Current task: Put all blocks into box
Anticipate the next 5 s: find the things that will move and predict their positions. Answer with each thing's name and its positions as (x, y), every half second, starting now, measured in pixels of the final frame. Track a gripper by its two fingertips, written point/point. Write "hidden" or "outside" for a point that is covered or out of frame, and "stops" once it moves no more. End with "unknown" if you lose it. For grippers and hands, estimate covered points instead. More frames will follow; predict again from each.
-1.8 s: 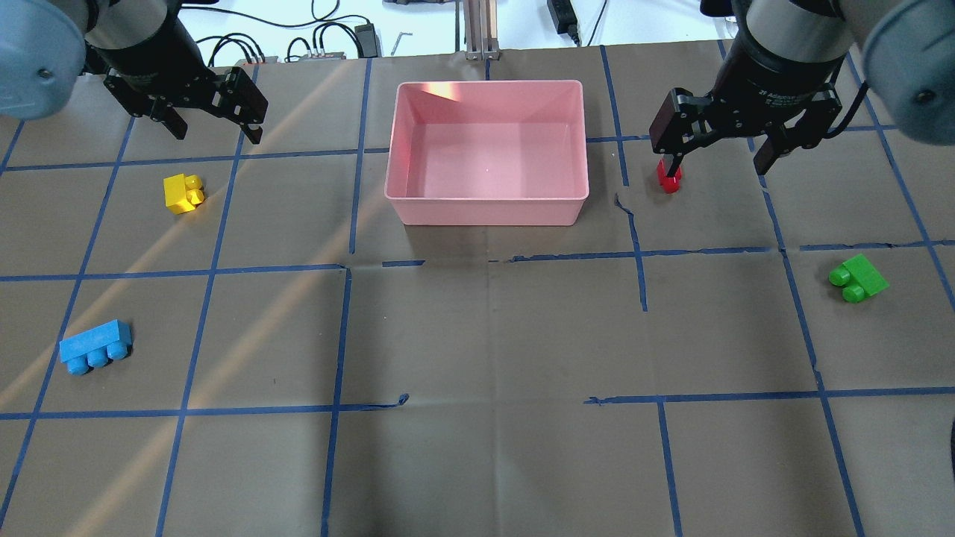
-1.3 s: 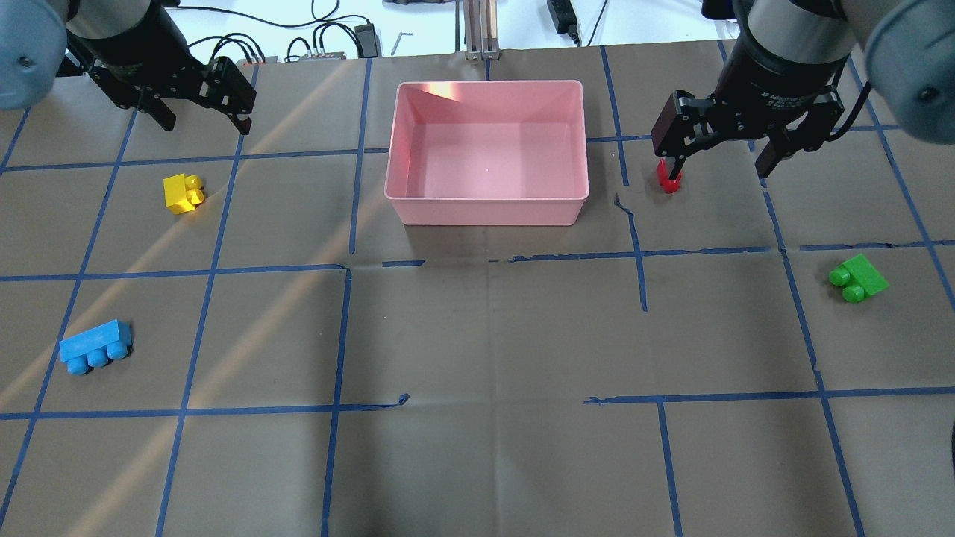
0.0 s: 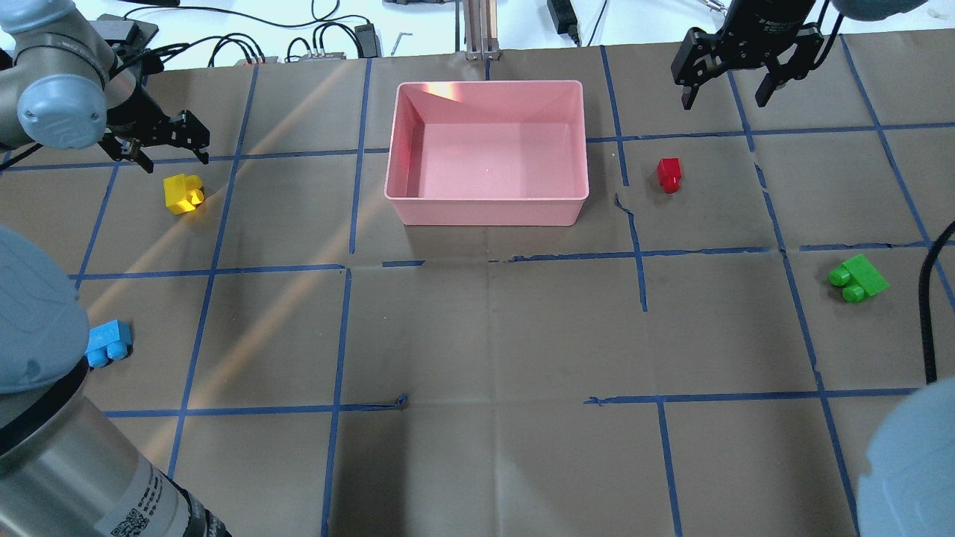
yellow block: (184, 192) (184, 192) (184, 192) (184, 194) (178, 182) (251, 140) (366, 136) (420, 158) (443, 172) stops
small red block: (670, 175) (670, 175) (670, 175) (670, 175) (670, 175) (673, 175) (679, 170) (697, 147) (708, 135) (711, 133) (702, 133)
robot's left gripper: (154, 166)/(205, 158) (162, 188)/(208, 179) (167, 196)/(211, 188) (175, 199)/(205, 194) (173, 181)/(204, 178) (267, 135)/(299, 138) (370, 132)/(401, 141) (425, 151)/(455, 160) (431, 175)/(462, 179) (423, 170)/(470, 177) (394, 134)/(447, 140)
robot's right gripper: (687, 107)/(755, 106) (683, 117)/(743, 114) (664, 150)/(716, 148) (654, 168)/(703, 166) (652, 171)/(700, 169) (658, 174)/(689, 173) (666, 169)/(684, 169) (679, 145)/(699, 144) (698, 132)/(721, 131) (690, 133)/(714, 132) (686, 132)/(710, 132)

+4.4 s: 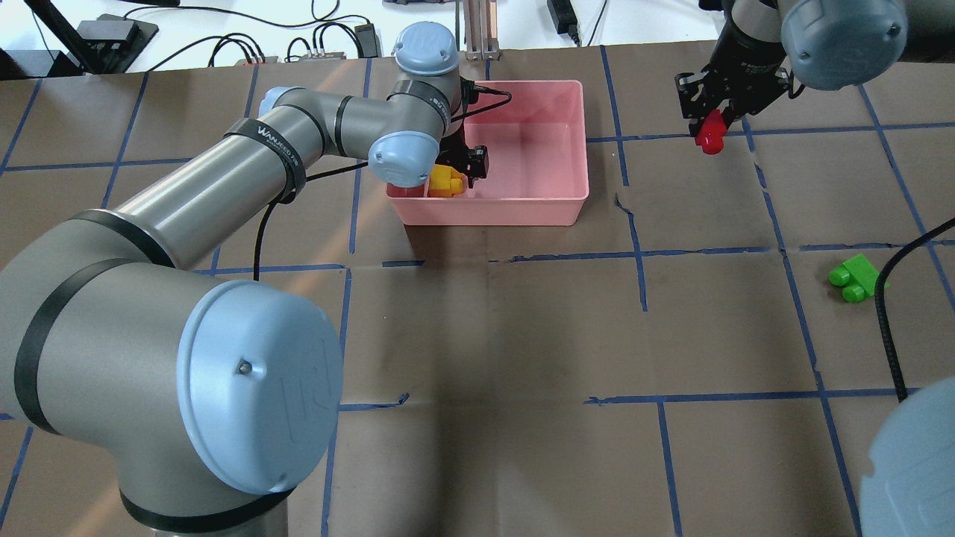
small red block: (712, 133) (707, 133) (685, 134) (597, 153) (535, 168) (534, 174) (533, 181) stops
long blue block: hidden hidden (94, 346) (94, 346) (94, 346) (94, 346) (94, 346) (94, 346) (95, 347) (95, 346) (102, 280)
robot's left gripper: (426, 174)/(468, 181) (408, 143)/(459, 150) (304, 126)/(362, 128) (165, 158)/(220, 169) (75, 220)/(109, 248) (65, 292)/(84, 330) (81, 327)/(98, 365) (86, 330)/(104, 369) (89, 339)/(103, 371) (89, 340)/(101, 366) (85, 293)/(97, 318)
robot's right gripper: (694, 133)/(717, 132) (688, 132)/(711, 132) (659, 135)/(683, 135) (571, 148)/(593, 150) (521, 171)/(541, 173) (520, 186)/(539, 187) (521, 189)/(541, 190) (508, 171)/(554, 174) (538, 135)/(593, 139) (653, 113)/(712, 110) (813, 167)/(869, 153)

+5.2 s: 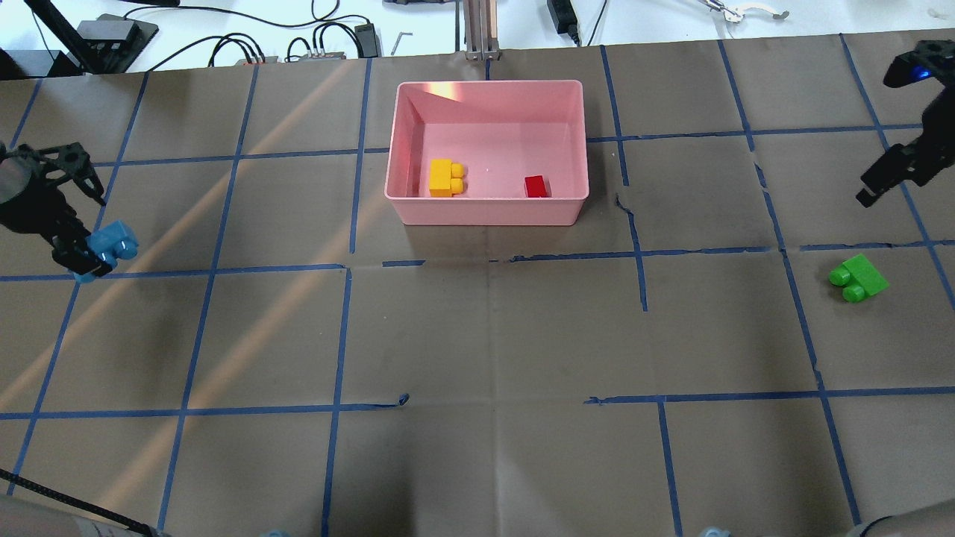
long blue block: (104, 251) (218, 178) (315, 130) (378, 137) (440, 144) (467, 150) (478, 153) stops
green block: (858, 277) (858, 277) (858, 277) (858, 277) (858, 277) (858, 277) (858, 277) (861, 272) (862, 244) (833, 186) (804, 128)
robot's left gripper: (97, 249)/(109, 274) (188, 159)/(202, 185) (323, 111)/(342, 135) (408, 104)/(423, 129) (447, 130)/(461, 154) (453, 144)/(467, 167) (434, 126)/(455, 161) (369, 101)/(396, 136) (301, 99)/(335, 134) (238, 134)/(297, 151) (221, 192)/(296, 193)
robot's right gripper: (859, 201)/(909, 183) (883, 268)/(923, 244) (864, 276)/(906, 250) (850, 281)/(891, 256) (840, 291)/(879, 267) (836, 294)/(873, 272) (836, 294)/(869, 274) (838, 290)/(864, 275) (854, 264)/(883, 248) (854, 199)/(889, 184) (778, 135)/(816, 122)

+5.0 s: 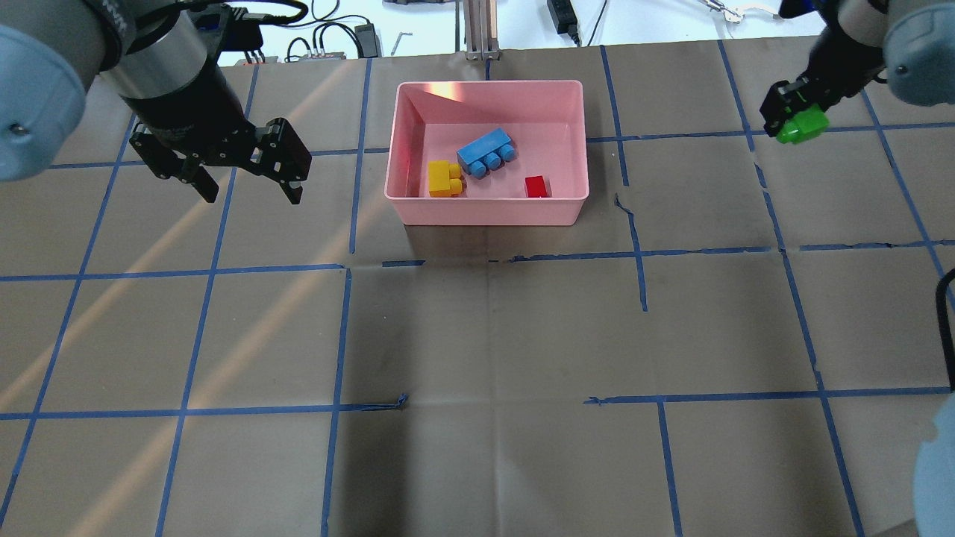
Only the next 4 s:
green block: (801, 124) (707, 124) (613, 125) (546, 129) (539, 140) (536, 146) stops
robot's right gripper: (768, 131)/(806, 118) (643, 100)/(681, 90) (546, 101)/(582, 96) (527, 135)/(560, 135) (520, 147)/(551, 147) (511, 144)/(555, 145) (514, 126)/(564, 127) (558, 99)/(617, 97) (649, 118)/(719, 111)

